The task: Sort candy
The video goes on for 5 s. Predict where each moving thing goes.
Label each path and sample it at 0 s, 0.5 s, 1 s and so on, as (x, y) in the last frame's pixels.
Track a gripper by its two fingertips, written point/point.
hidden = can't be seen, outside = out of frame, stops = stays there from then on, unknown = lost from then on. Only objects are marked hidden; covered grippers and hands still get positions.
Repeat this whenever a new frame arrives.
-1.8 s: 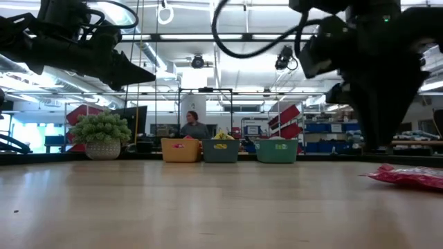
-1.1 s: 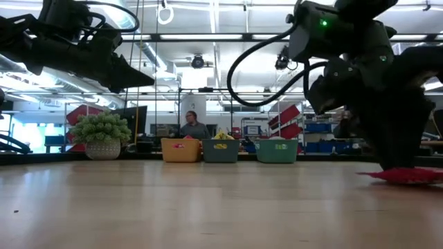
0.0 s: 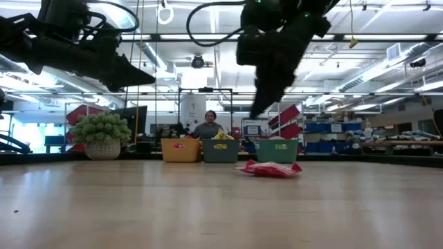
red Skittles packet: (270, 169) (270, 169) (266, 167) (235, 145) (219, 159) (218, 165) (218, 165) (219, 164) (222, 163) (224, 161) (226, 156)
robot's left gripper: (154, 80)/(154, 80) (154, 80)/(154, 80) (154, 79)/(154, 79) (155, 78)/(155, 75) (169, 82)/(166, 72) (185, 133)/(186, 124) (196, 167)/(202, 156) (198, 171)/(202, 162) (210, 170)/(212, 163) (218, 161)/(220, 156) (221, 166)/(224, 159)
robot's right gripper: (249, 113)/(249, 114) (292, 140)/(293, 145) (285, 170)/(286, 171) (239, 126)/(239, 126) (212, 83)/(212, 83) (224, 100)/(225, 100) (224, 100)/(226, 100) (240, 112)/(241, 112) (253, 148)/(253, 148) (260, 167)/(260, 167) (245, 167)/(245, 167)

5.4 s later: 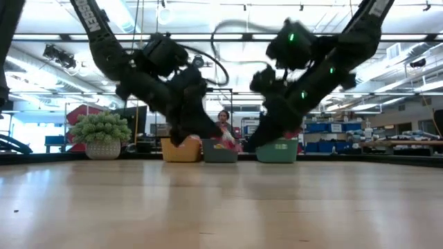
red Skittles packet: (226, 139) (190, 131) (186, 137) (181, 136) hidden hidden hidden hidden hidden hidden hidden
robot's left gripper: (220, 137)/(220, 136) (188, 117)/(189, 117) (181, 135)/(183, 133) (180, 128)/(185, 123) (184, 119)/(186, 116) (189, 142)/(189, 142) (185, 143)/(185, 143) (192, 96)/(192, 96) (196, 69)/(196, 69) (195, 67)/(195, 67) (194, 73)/(194, 72)
robot's right gripper: (244, 153)/(244, 153) (242, 110)/(242, 110) (242, 111)/(242, 111) (243, 112)/(243, 112) (242, 111)/(242, 111) (241, 109)/(241, 109) (242, 109)/(242, 109) (285, 97)/(285, 99) outside outside (358, 137)/(358, 137)

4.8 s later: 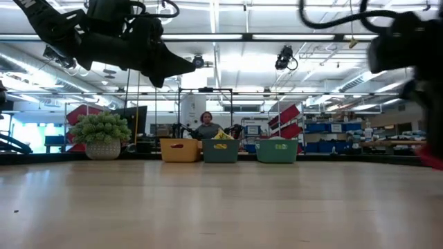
red Skittles packet: (435, 158) (260, 104) (218, 93) (190, 116) (181, 142) (182, 141) (182, 141) (188, 141) (192, 141) stops
orange bin: (181, 150) (181, 150) (181, 150) (181, 150) (181, 150) (181, 150) (181, 150) (186, 150) (192, 150) stops
gray bin with yellow candy: (221, 151) (221, 151) (221, 151) (221, 151) (221, 151) (221, 151) (221, 151) (224, 151) (229, 151) stops
robot's left gripper: (195, 68)/(195, 68) (193, 76)/(193, 76) (175, 103)/(175, 103) (166, 115)/(166, 115) (166, 114)/(166, 114) (153, 128)/(153, 128) (158, 138)/(158, 138) (169, 146)/(169, 146) (174, 142)/(174, 142) (178, 141)/(178, 141) (178, 138)/(178, 138)
robot's right gripper: outside (258, 99)/(258, 99) (214, 84)/(214, 84) (186, 108)/(186, 108) (181, 118)/(185, 118) (208, 86)/(208, 86) (246, 78)/(246, 78) (285, 96)/(285, 96) (298, 128)/(298, 128) (292, 142)/(292, 142) (294, 136)/(294, 136)

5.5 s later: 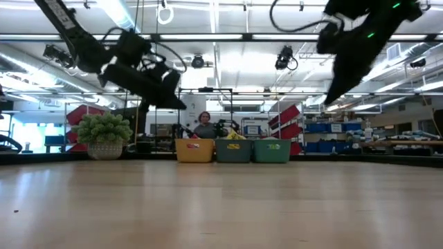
robot's left gripper: (185, 109)/(185, 109) (191, 89)/(191, 89) (191, 91)/(191, 91) (189, 96)/(189, 96) (190, 89)/(190, 89) (189, 84)/(189, 84) (188, 87)/(188, 87) (188, 88)/(188, 88) (188, 87)/(188, 87) (187, 88)/(187, 88) (188, 84)/(188, 84)
robot's right gripper: (322, 104)/(322, 104) outside outside outside outside (421, 111)/(414, 114) outside outside outside outside outside

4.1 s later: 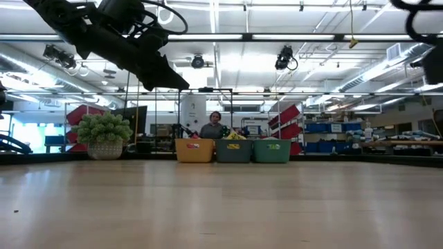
red Skittles packet: hidden hidden hidden (341, 182) (304, 177) (267, 172) (243, 168) (242, 168) (237, 167) (226, 167) (213, 145)
robot's left gripper: (188, 87)/(188, 87) (187, 88)/(187, 88) (188, 83)/(188, 83) (183, 93)/(183, 93) (187, 91)/(187, 91) (186, 92)/(186, 92) (189, 123)/(189, 119) (208, 154)/(212, 143) (221, 172)/(227, 161) (221, 171)/(223, 160) (215, 161)/(215, 161)
robot's right gripper: outside outside outside (295, 132)/(294, 132) (349, 158)/(349, 158) (282, 168)/(282, 168) (236, 145)/(236, 146) (252, 121)/(250, 123) (270, 166)/(268, 166) (253, 168)/(253, 168) (259, 170)/(259, 170)

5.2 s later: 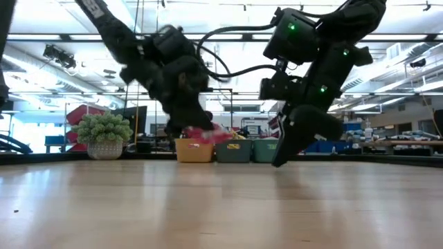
red Skittles packet: (208, 135) (199, 122) (196, 138) (196, 139) (195, 140) (194, 141) (192, 142) hidden hidden hidden hidden
robot's left gripper: (211, 132)/(211, 132) (199, 117)/(199, 117) (199, 135)/(200, 134) (197, 137)/(202, 130) (193, 119)/(199, 112) (200, 134)/(201, 134) (193, 140)/(193, 140) (200, 131)/(200, 131) (195, 144)/(195, 144) (209, 104)/(209, 104) (199, 77)/(199, 77)
robot's right gripper: (274, 167)/(274, 166) (272, 155)/(272, 155) (271, 154)/(271, 154) (272, 155)/(272, 154) (274, 156)/(274, 155) (267, 152)/(267, 152) (267, 152)/(267, 152) (261, 148)/(261, 148) (259, 147)/(259, 146) (243, 134)/(243, 134) (248, 99)/(248, 99)

